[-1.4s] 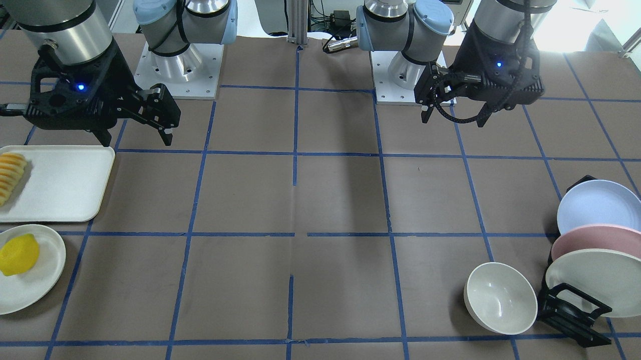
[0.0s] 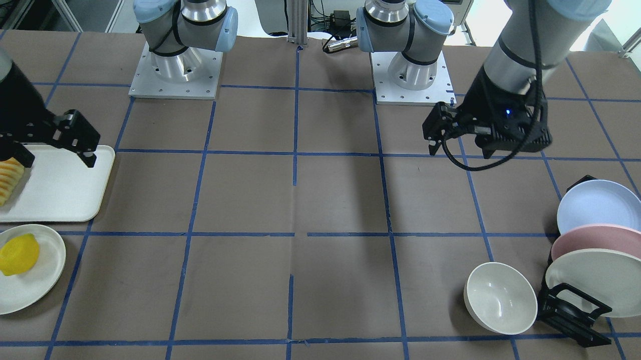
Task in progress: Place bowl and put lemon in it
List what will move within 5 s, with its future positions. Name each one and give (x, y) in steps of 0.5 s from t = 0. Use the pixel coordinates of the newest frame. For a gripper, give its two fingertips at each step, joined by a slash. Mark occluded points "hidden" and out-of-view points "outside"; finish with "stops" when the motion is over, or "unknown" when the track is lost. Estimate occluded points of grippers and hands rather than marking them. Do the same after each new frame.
white bowl: (501, 298) (501, 298) (501, 298) (501, 298) (486, 295) (449, 287) (412, 279) (371, 265) (328, 248) (291, 233) (291, 233)
yellow lemon: (18, 255) (18, 255) (18, 255) (18, 255) (15, 249) (9, 235) (2, 220) (26, 208) (68, 197) (112, 191) (181, 209)
robot's left gripper: (481, 154)/(433, 151) (537, 250)/(492, 245) (556, 294)/(515, 288) (542, 298)/(504, 292) (533, 299)/(509, 296) (518, 297)/(518, 297) (468, 289)/(468, 289) (370, 263)/(370, 263) (322, 246)/(322, 246) (327, 234)/(315, 233) (382, 227)/(342, 226)
robot's right gripper: (96, 164)/(39, 164) (36, 211)/outside (24, 243)/outside (38, 247)/outside (39, 249)/(9, 255) (29, 249)/(2, 254) (11, 227)/outside (33, 195)/outside (78, 180)/(44, 183) (138, 186)/(106, 188) (198, 206)/(168, 207)

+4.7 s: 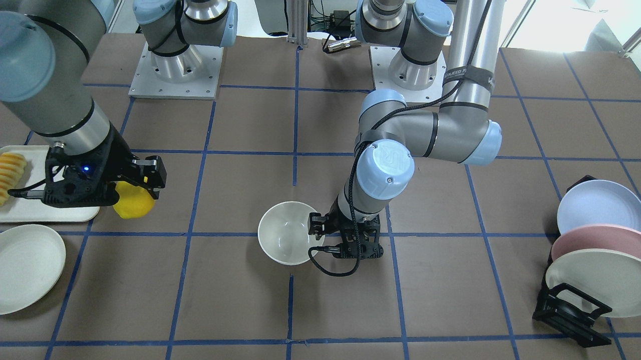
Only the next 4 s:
yellow lemon: (133, 199) (215, 216) (272, 229) (282, 233) (292, 238) stops
robot's left gripper: (345, 235)/(321, 236) (408, 213)/(365, 210) (450, 167)/(402, 161) (462, 147)/(412, 142) (465, 145)/(415, 140) stops
robot's right gripper: (159, 195)/(127, 197) (235, 212)/(205, 213) (294, 223)/(267, 226) (301, 233)/(277, 236) (304, 232)/(279, 236) (314, 219)/(276, 224) (292, 182)/(249, 186) (212, 137)/(162, 141) (204, 120)/(154, 125)

